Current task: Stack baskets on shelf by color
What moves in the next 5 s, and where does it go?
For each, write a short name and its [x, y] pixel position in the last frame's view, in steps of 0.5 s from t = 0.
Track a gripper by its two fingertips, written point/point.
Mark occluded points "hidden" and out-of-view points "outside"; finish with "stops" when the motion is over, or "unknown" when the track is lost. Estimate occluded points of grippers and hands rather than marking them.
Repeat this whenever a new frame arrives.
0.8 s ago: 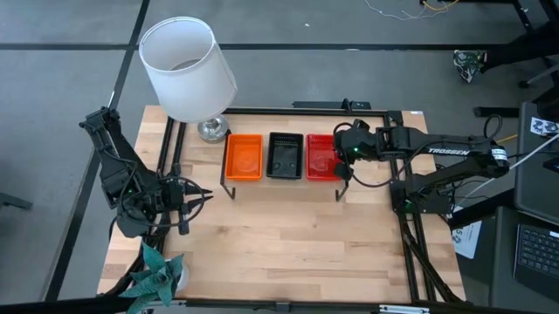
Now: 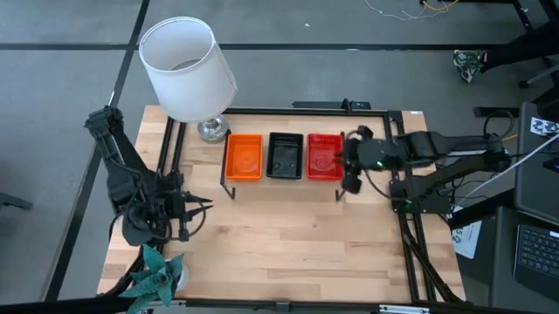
orange basket: [244, 157] [244, 157] [244, 157] [244, 157] [244, 157] [244, 154] [246, 149] stops
black basket: [285, 156] [285, 156] [285, 156] [285, 156] [285, 156] [286, 154] [286, 150] [286, 149] stops
robot's left gripper: [213, 203]/[214, 206] [214, 204]/[214, 207] [218, 205]/[218, 208] [221, 200]/[221, 204] [215, 199]/[214, 202] [221, 190]/[220, 193] [223, 175]/[222, 178] stops
robot's right gripper: [332, 160]/[334, 156] [351, 201]/[352, 197] [344, 228]/[343, 224] [337, 214]/[337, 210] [338, 196]/[338, 191] [336, 192]/[336, 188] [337, 204]/[336, 199] [337, 205]/[336, 201] [336, 191]/[336, 187] [337, 183]/[338, 179] [338, 198]/[338, 194]

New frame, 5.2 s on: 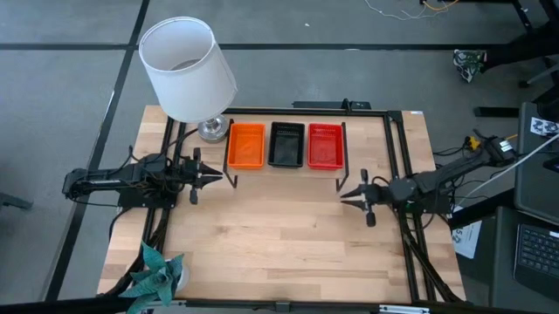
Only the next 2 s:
robot's right gripper: [341, 202]/[340, 198] [350, 194]/[350, 190] stops

